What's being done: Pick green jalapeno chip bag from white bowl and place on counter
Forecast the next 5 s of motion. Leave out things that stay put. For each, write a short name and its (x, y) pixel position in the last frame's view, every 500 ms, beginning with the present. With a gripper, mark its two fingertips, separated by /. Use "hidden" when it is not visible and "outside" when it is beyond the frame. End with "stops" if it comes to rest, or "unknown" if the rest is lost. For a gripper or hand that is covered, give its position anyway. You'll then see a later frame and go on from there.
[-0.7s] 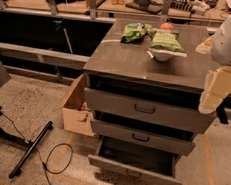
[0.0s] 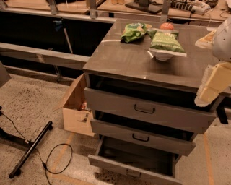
green jalapeno chip bag: (166, 43) (166, 43) (166, 43) (166, 43) (166, 42) (166, 42) (165, 42) (165, 42) (165, 41) (165, 40) (167, 37)
robot gripper: (200, 104)/(196, 44) (193, 89)/(202, 33) (188, 77)/(206, 23) (184, 69)/(207, 18) (180, 67)/(204, 18) (177, 66)/(200, 18) (173, 66)/(195, 21) (170, 65)/(187, 27) (168, 59)/(176, 37) (171, 51)/(175, 39) (174, 45)/(178, 36)

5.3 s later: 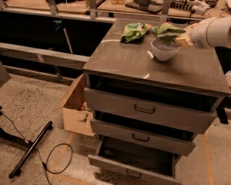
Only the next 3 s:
green jalapeno chip bag: (168, 34) (183, 31) (197, 30) (202, 39) (200, 45) (195, 50) (190, 56)
robot gripper: (176, 40)/(180, 33) (188, 36)/(192, 30) (201, 35)/(205, 29) (206, 43)/(210, 37) (204, 50)/(208, 43) (198, 56)/(203, 48) (193, 62)/(197, 53)

